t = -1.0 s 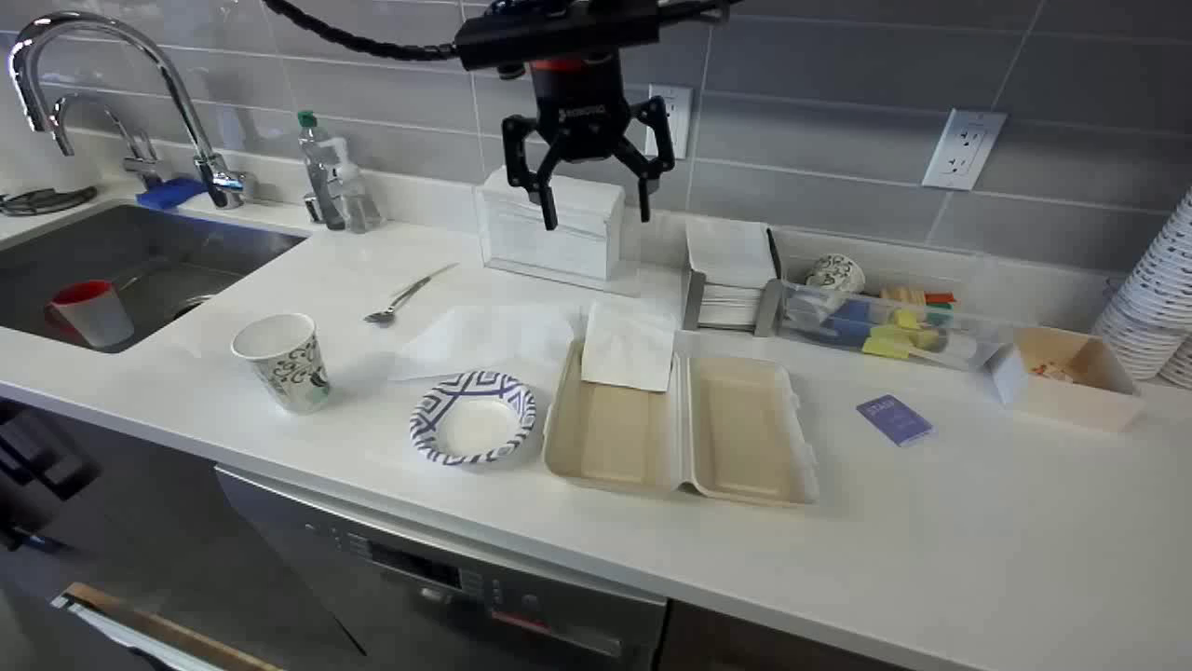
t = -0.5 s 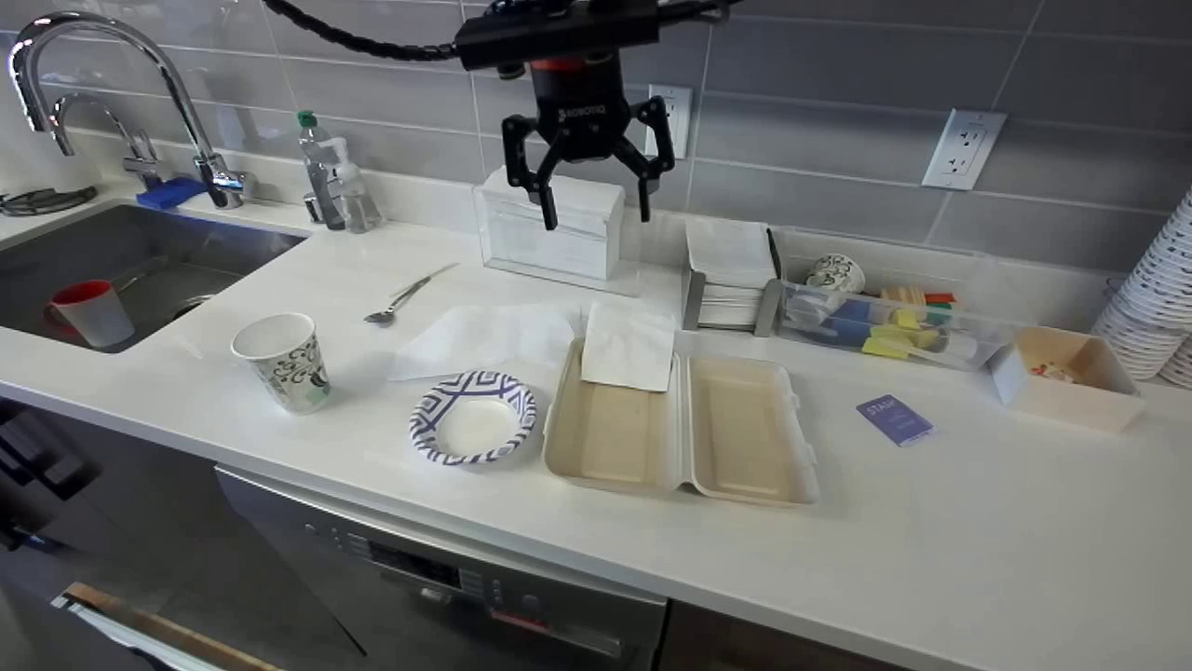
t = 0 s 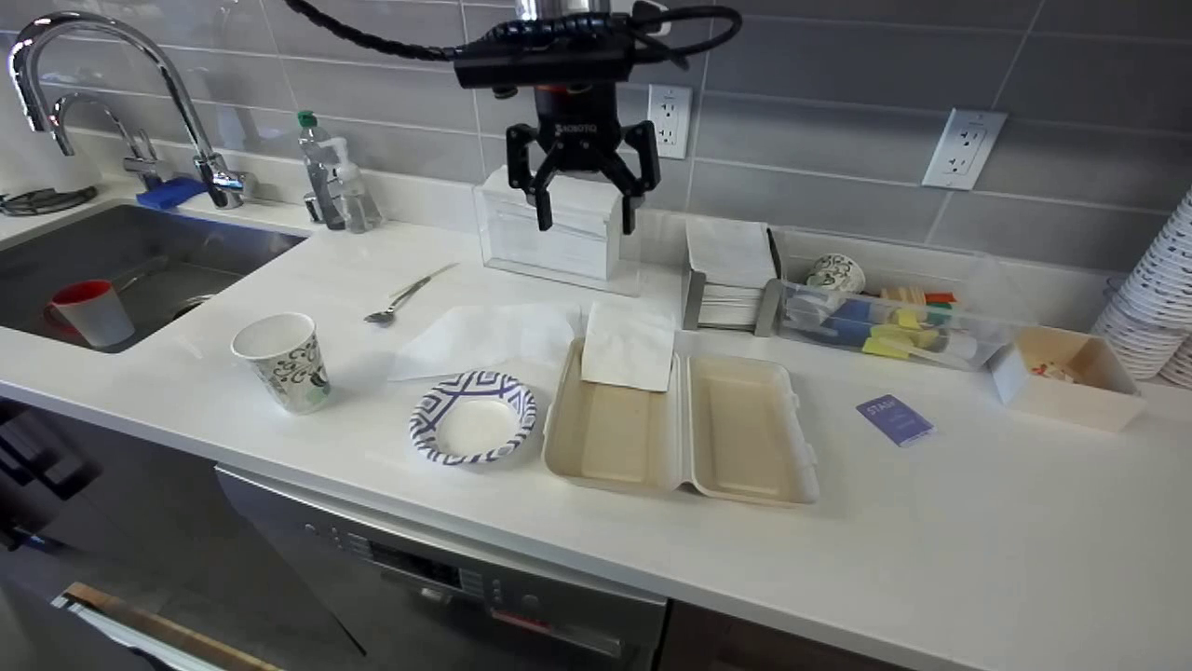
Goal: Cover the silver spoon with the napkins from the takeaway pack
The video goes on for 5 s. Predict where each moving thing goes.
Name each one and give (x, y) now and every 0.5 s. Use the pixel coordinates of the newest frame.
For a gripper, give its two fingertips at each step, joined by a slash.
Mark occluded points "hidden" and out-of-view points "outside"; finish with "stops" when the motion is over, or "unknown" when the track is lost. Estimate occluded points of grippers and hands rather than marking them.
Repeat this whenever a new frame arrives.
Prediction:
white paper napkins: (628, 347) (628, 347) (628, 347) (628, 347) (627, 342) (625, 325) (596, 299) (548, 275) (528, 268) (472, 235) (458, 236)
gripper: (629, 233)/(552, 231) (621, 263)/(567, 253) (620, 290)/(587, 277) (619, 314)/(601, 306) (628, 334)/(620, 331) (624, 309)/(624, 309) (597, 278)/(597, 278) (531, 246)/(531, 247) (523, 245)/(523, 246) (467, 214)/(467, 214) (450, 213)/(450, 213)

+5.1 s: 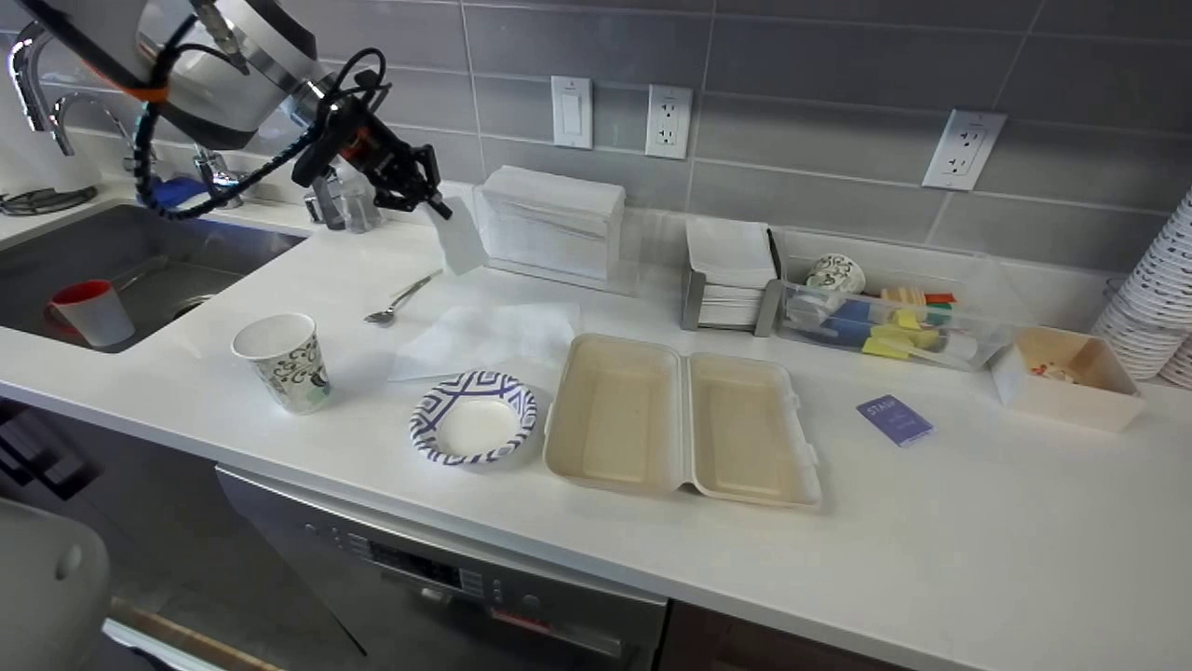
white paper napkins: (456, 237) (447, 252) (438, 265) (425, 264) (402, 254) (406, 254) (409, 254) (413, 254) (410, 255) (417, 269) (431, 286)
gripper: (450, 216)/(449, 216) (439, 240)/(438, 240) (429, 254)/(428, 254) (414, 254)/(411, 257) (410, 221)/(388, 243) (421, 206)/(388, 242) (430, 197)/(399, 235) (424, 199)/(389, 231) (416, 191)/(378, 219) (416, 196)/(376, 223) (417, 207)/(375, 232)

